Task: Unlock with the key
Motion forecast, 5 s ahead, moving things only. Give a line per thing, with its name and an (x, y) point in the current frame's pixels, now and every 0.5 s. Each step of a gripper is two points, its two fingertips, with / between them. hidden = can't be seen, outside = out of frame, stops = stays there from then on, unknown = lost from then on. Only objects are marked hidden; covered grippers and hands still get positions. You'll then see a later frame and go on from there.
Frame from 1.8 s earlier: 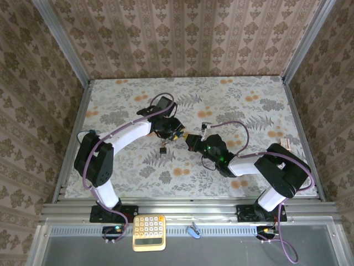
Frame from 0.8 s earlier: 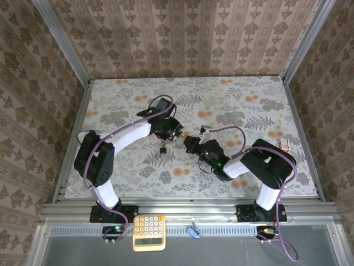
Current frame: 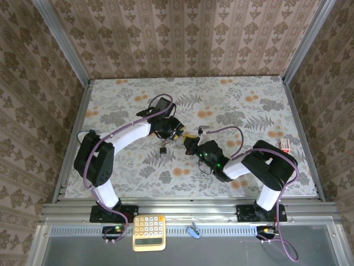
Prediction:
robot's right gripper: (186, 136)/(186, 136) (187, 134)/(187, 134) (185, 134)/(186, 134) (186, 133)/(187, 133) (185, 133)/(186, 133) (185, 133)/(185, 133) (185, 133)/(185, 133) (184, 133)/(185, 133) (186, 132)/(186, 132) (189, 135)/(189, 135) (194, 135)/(197, 135)

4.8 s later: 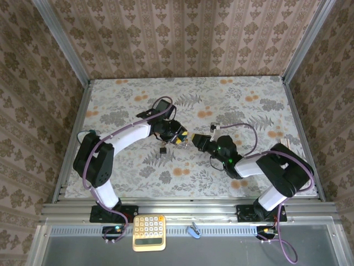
blue padlock: (181, 136) (176, 137) (176, 137) (176, 137) (175, 136) (174, 132) (175, 128) (175, 132) (175, 135) (184, 136) (186, 132)
small keys on a ring: (186, 142) (181, 144) (181, 144) (182, 143) (180, 141) (179, 137) (179, 134) (179, 136) (179, 140) (188, 141) (191, 137)
robot's left gripper: (181, 139)/(185, 135) (177, 139)/(181, 135) (176, 139)/(181, 135) (176, 138)/(181, 135) (176, 136)/(180, 132) (176, 132)/(179, 127) (177, 126)/(180, 122) (175, 131)/(178, 127) (175, 135)/(179, 131) (185, 136)/(188, 131) (188, 134)/(192, 130)
robot's right gripper: (193, 134)/(195, 135) (189, 138)/(193, 139) (183, 139)/(186, 140) (182, 139)/(183, 139) (181, 137)/(181, 137) (181, 133)/(181, 133) (181, 128)/(181, 129) (182, 133)/(185, 135) (194, 144)/(203, 143) (189, 138)/(196, 137) (187, 134)/(193, 133)

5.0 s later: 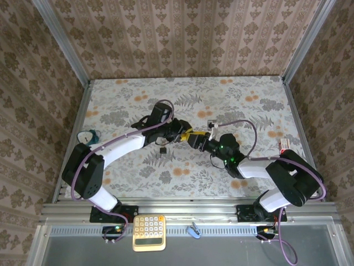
blue padlock: (186, 132) (192, 131) (197, 131) (201, 131) (199, 133) (197, 135) (198, 134) (200, 133) (205, 132) (201, 139) (196, 140)
small keys on a ring: (191, 137) (198, 137) (204, 137) (208, 138) (206, 139) (205, 140) (206, 140) (208, 139) (212, 138) (207, 145) (203, 145)
robot's left gripper: (188, 134)/(191, 130) (190, 133)/(193, 129) (175, 125)/(180, 118) (168, 125)/(176, 122) (177, 127)/(185, 126) (181, 129)/(189, 130) (181, 131)/(188, 131) (181, 136)/(187, 136) (168, 134)/(175, 133) (165, 135)/(172, 132) (165, 134)/(172, 131)
robot's right gripper: (187, 134)/(193, 133) (189, 132)/(191, 132) (196, 132)/(198, 131) (201, 134)/(203, 133) (199, 137)/(200, 136) (198, 138)/(199, 137) (199, 138)/(200, 137) (201, 137)/(203, 135) (206, 132)/(208, 132) (203, 140)/(204, 141) (197, 141)/(199, 142)

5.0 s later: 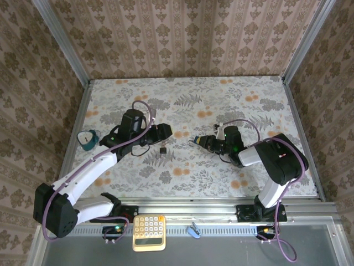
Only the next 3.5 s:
blue padlock: (196, 140) (199, 142) (205, 144) stops
small keys on a ring: (203, 145) (205, 150) (212, 151) stops
robot's left gripper: (165, 134)/(172, 131) (165, 135)/(172, 132) (163, 137)/(170, 134) (143, 137)/(159, 130) (102, 133)/(122, 126) (95, 136)/(115, 131) (103, 132)/(122, 130) (102, 127)/(122, 125)
robot's right gripper: (197, 141)/(199, 142) (201, 141)/(204, 143) (215, 134)/(222, 138) (221, 126)/(236, 133) (242, 117)/(262, 123) (246, 125)/(266, 129) (240, 122)/(260, 124) (240, 122)/(260, 124)

